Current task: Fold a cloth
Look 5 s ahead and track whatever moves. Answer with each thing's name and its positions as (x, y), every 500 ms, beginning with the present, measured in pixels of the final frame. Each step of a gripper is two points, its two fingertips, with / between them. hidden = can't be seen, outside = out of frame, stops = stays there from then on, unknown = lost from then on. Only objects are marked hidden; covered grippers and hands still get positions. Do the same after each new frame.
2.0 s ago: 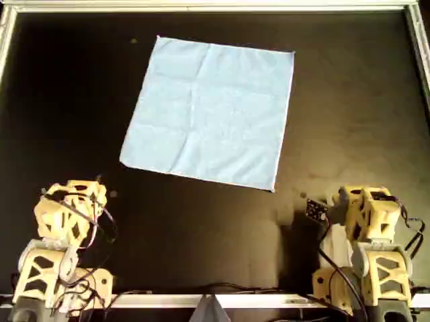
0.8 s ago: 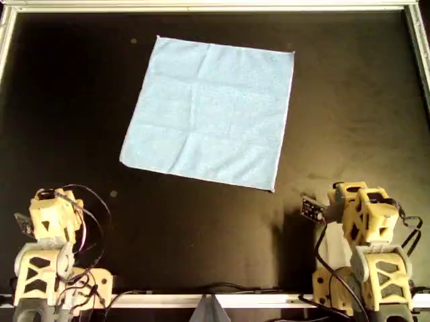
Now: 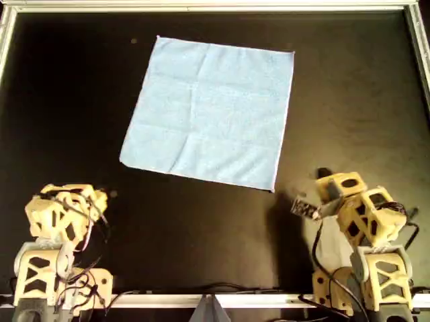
left gripper: (103, 190)/(105, 195) (105, 185)/(110, 195) (107, 180)/(115, 195) (113, 186)/(118, 205) (115, 178)/(120, 198) (118, 169)/(123, 189) (122, 163)/(125, 183) (124, 158)/(126, 177) (127, 143)/(126, 160) (127, 140)/(127, 157) (129, 144)/(129, 156)
right gripper: (322, 168)/(318, 174) (310, 169)/(307, 177) (299, 169)/(296, 180) (267, 174)/(267, 186) (267, 179)/(268, 191) (266, 185)/(268, 195) (263, 184)/(263, 194) (257, 178)/(259, 187) (261, 174)/(263, 183) (260, 168)/(263, 174) (261, 168)/(263, 173)

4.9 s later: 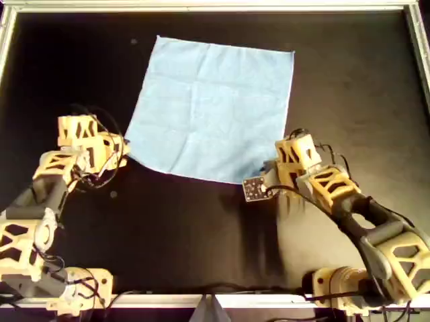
light blue cloth: (211, 111) (211, 113) (206, 119) (203, 117) (201, 103) (200, 97) (200, 92) (200, 90) stops
left gripper: (129, 142)/(129, 156) (130, 152)/(131, 156) (129, 168)/(131, 172) (128, 169)/(129, 172) (125, 144)/(127, 147) (127, 125)/(128, 129) (130, 101)/(132, 105) (131, 91)/(132, 94) (131, 80)/(132, 83) (132, 75)/(132, 81) (92, 67)/(94, 75)
right gripper: (261, 168)/(263, 174) (265, 168)/(265, 172) (268, 167)/(269, 172) (273, 155)/(273, 160) (278, 128)/(278, 132) (275, 107)/(275, 111) (268, 83)/(268, 87) (267, 72)/(267, 77) (266, 61)/(265, 67) (270, 54)/(268, 63) (294, 23)/(290, 36)

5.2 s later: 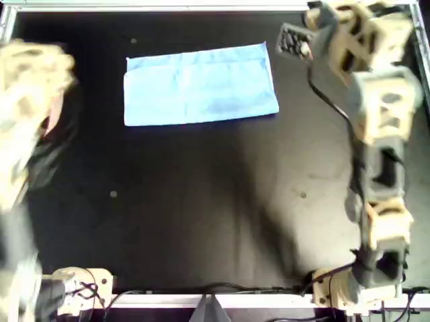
left gripper: (66, 62)/(69, 71) outside (11, 182)/(16, 187) (38, 175)/(43, 179) (84, 163)/(87, 167) (99, 156)/(105, 160) (107, 150)/(116, 154) (114, 143)/(126, 148) (118, 132)/(130, 136) (122, 121)/(134, 125) (126, 120)/(131, 123)
right gripper: (309, 3)/(304, 19) outside (390, 148)/(383, 157) (372, 150)/(365, 159) (340, 155)/(335, 163) (319, 152)/(313, 160) (299, 147)/(292, 156) (282, 134)/(277, 142) (276, 119)/(273, 128) (270, 105)/(268, 114) (268, 106)/(267, 111)

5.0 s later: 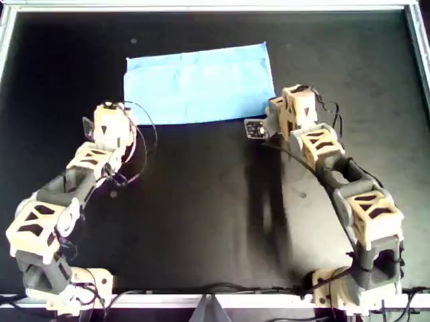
light blue cloth: (200, 87) (200, 87) (201, 88) (203, 95) (204, 109) (210, 126) (212, 133) stops
left gripper: (126, 120)/(131, 123) (126, 120)/(131, 123) (127, 122)/(132, 124) (128, 125)/(132, 128) (128, 138)/(132, 140) (133, 159)/(137, 162) (134, 167)/(139, 170) (130, 164)/(138, 169) (115, 159)/(123, 164) (94, 156)/(100, 158) (88, 157)/(93, 158)
right gripper: (268, 106)/(267, 111) (271, 106)/(269, 111) (272, 109)/(270, 114) (276, 118)/(274, 123) (281, 128)/(279, 134) (286, 148)/(284, 154) (287, 159)/(286, 165) (294, 153)/(291, 161) (307, 150)/(303, 159) (324, 152)/(319, 160) (323, 149)/(318, 161)

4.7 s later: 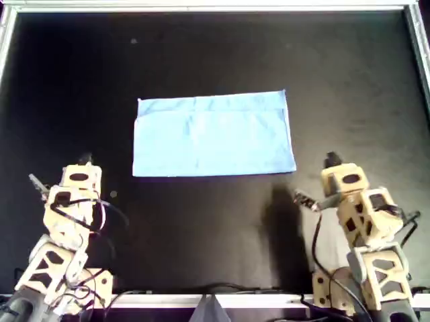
light blue cloth: (213, 135) (213, 135) (213, 135) (213, 135) (213, 135) (219, 137) (225, 139) (216, 138) (203, 137) (191, 138) (188, 140)
right gripper: (331, 152)/(325, 161) (317, 148)/(313, 161) (290, 165)/(288, 178) (283, 160)/(283, 169) (280, 157)/(280, 164) (290, 156)/(289, 162) (299, 155)/(298, 160) (264, 146)/(263, 151) (216, 141)/(217, 146) (177, 145)/(179, 151) (165, 160)/(167, 166)

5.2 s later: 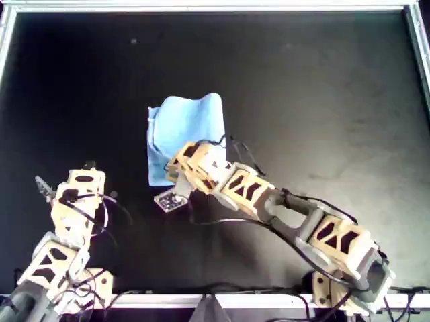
left gripper: (91, 161)/(95, 162) (91, 161)/(95, 162) (90, 161)/(95, 162) (90, 161)/(95, 162) (89, 160)/(94, 161) (74, 157)/(79, 157) (70, 166)/(75, 167) (69, 183)/(74, 184) (68, 199)/(72, 201) (66, 210)/(70, 211) (63, 211)/(67, 212)
right gripper: (165, 167)/(167, 173) (163, 164)/(167, 176) (216, 133)/(217, 144) (269, 102)/(267, 112) (317, 85)/(312, 95) (358, 119)/(353, 124) (347, 154)/(342, 157) (341, 170)/(336, 174) (334, 187)/(330, 192) (331, 197)/(326, 202) (331, 198)/(327, 203)

